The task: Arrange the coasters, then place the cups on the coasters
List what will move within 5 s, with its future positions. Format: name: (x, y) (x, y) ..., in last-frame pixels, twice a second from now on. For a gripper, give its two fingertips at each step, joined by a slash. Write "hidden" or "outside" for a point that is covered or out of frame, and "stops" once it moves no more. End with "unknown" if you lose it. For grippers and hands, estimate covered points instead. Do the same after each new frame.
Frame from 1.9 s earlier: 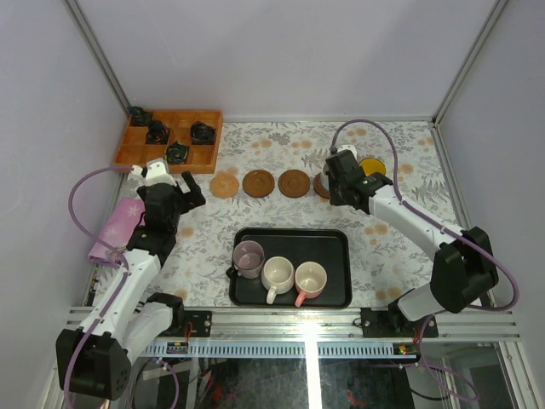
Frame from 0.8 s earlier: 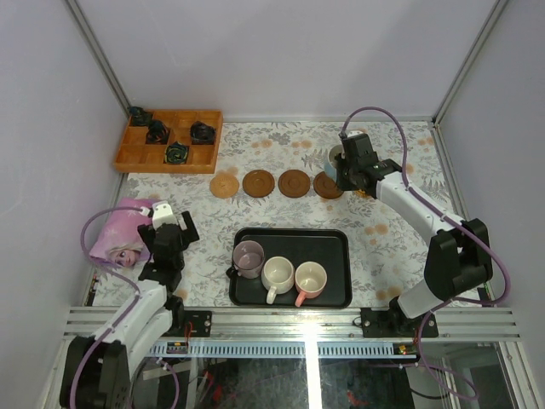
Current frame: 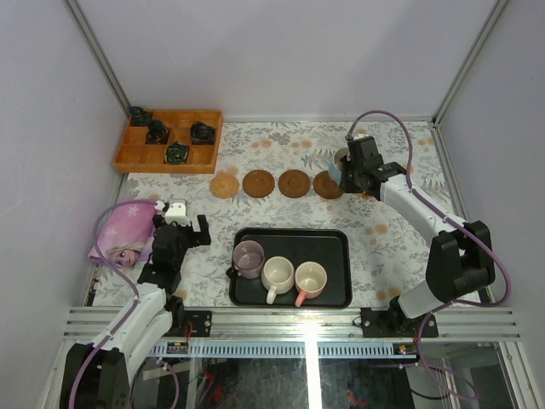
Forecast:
robot's left gripper: (178, 222)/(207, 222) (168, 221)/(198, 218) (166, 221)/(196, 217) stops

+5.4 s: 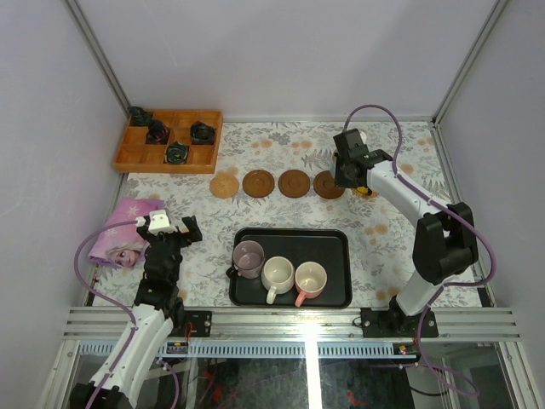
light blue mug: (342, 163) (339, 166) (336, 170) (333, 173) (333, 173) (333, 173) (333, 173) hidden hidden hidden (333, 173)
robot's left gripper: (164, 221)/(194, 216) (158, 226)/(187, 218) (156, 185)/(188, 177) (172, 167)/(202, 159) (188, 163)/(217, 159) (189, 163)/(218, 160) (191, 165)/(219, 161) (193, 167)/(220, 163) (197, 162)/(225, 158) (207, 164)/(233, 163) (207, 199)/(233, 200)
robot's right gripper: (340, 184)/(343, 185) (333, 189)/(336, 189) (329, 186)/(332, 187) (328, 192)/(331, 192) (329, 192)/(332, 192) (330, 195)/(333, 195) (330, 194)/(332, 194) (324, 193)/(337, 194) (318, 194)/(339, 195) (320, 190)/(343, 189) (325, 239)/(348, 234)

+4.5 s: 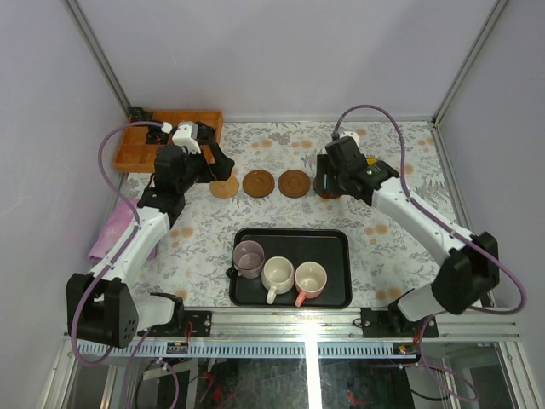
pink mug: (310, 281) (310, 281) (310, 281) (311, 281) (316, 278) (318, 274) (318, 270) hidden (292, 181) (293, 177) (295, 173)
robot's left gripper: (207, 162)/(233, 160) (206, 197)/(233, 197) (208, 208)/(235, 208) (210, 211)/(236, 212) (210, 212)/(236, 213) (211, 215)/(237, 216) (211, 216)/(237, 217) (211, 209)/(237, 209) (208, 187)/(236, 186) (206, 181)/(234, 180) (206, 181)/(234, 180)
robot's right gripper: (320, 187)/(342, 187) (327, 236)/(350, 232) (306, 286)/(332, 274) (299, 293)/(327, 282) (306, 292)/(335, 286) (317, 292)/(329, 290) (321, 291)/(324, 291) (325, 247)/(328, 247) (297, 199)/(300, 198) (295, 194)/(298, 194) (296, 190)/(299, 189)

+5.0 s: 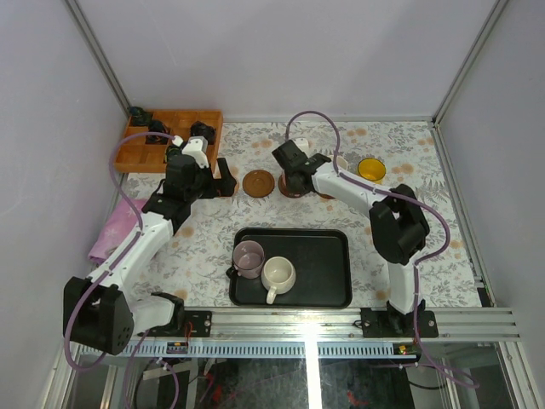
pink mug: (295, 173) (294, 171) (294, 171) (292, 164) (291, 157) (290, 153) (292, 160) (293, 168) (294, 173) stops
robot's right gripper: (296, 190)/(299, 189) (295, 187)/(297, 187) (295, 187)/(298, 187) (296, 188)/(298, 188) (296, 188)/(298, 188) (290, 167)/(293, 167) (298, 188)/(301, 188) (297, 190)/(300, 190) (296, 188)/(298, 188) (295, 189)/(298, 189) (289, 188)/(303, 187)

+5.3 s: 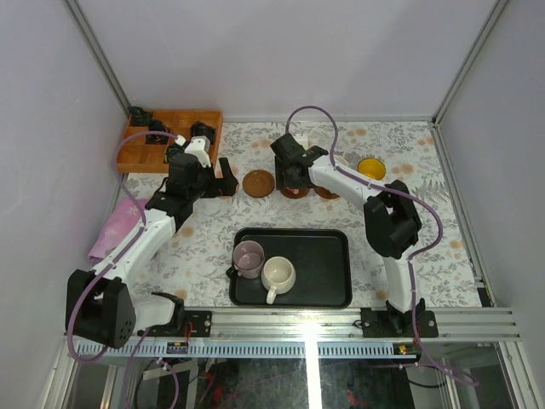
cream mug: (278, 276) (278, 276) (276, 279) (273, 282) (273, 282) (280, 283) (292, 267) (298, 255) (299, 253) (300, 254) (303, 254)
robot's left gripper: (208, 181)/(235, 180) (207, 181)/(235, 180) (211, 192)/(237, 193) (211, 211)/(237, 212) (215, 215)/(239, 216) (215, 214)/(240, 215) (216, 213)/(240, 214) (216, 211)/(241, 212) stops
robot's right gripper: (285, 187)/(306, 186) (275, 203)/(298, 198) (284, 257)/(307, 247) (283, 258)/(304, 248) (276, 265)/(295, 254) (294, 271)/(294, 271) (306, 253)/(306, 253) (300, 245)/(320, 234) (283, 243)/(313, 236) (287, 254)/(316, 246) (304, 270)/(333, 262)

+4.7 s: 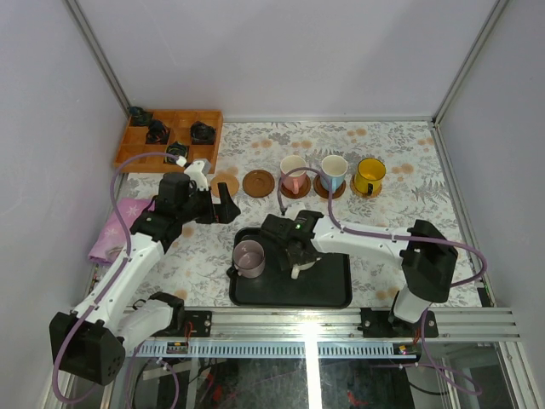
cream mug: (301, 254) (305, 255) (303, 254) (299, 249) (294, 241) (282, 217) (264, 183) (258, 173) stops
robot's left gripper: (214, 209)/(240, 210) (215, 208)/(240, 209) (214, 208)/(240, 209) (214, 208)/(240, 209) (212, 208)/(238, 208) (205, 200)/(233, 198) (192, 192)/(221, 187) (188, 190)/(217, 184) stops
robot's right gripper: (293, 263)/(322, 255) (301, 267)/(326, 260) (302, 272)/(313, 269) (305, 271)/(309, 270) (301, 260)/(305, 258) (278, 226)/(282, 224) (268, 197)/(272, 195) (258, 188)/(261, 186) (261, 189)/(265, 188) (261, 188)/(265, 187) (258, 196)/(268, 194)

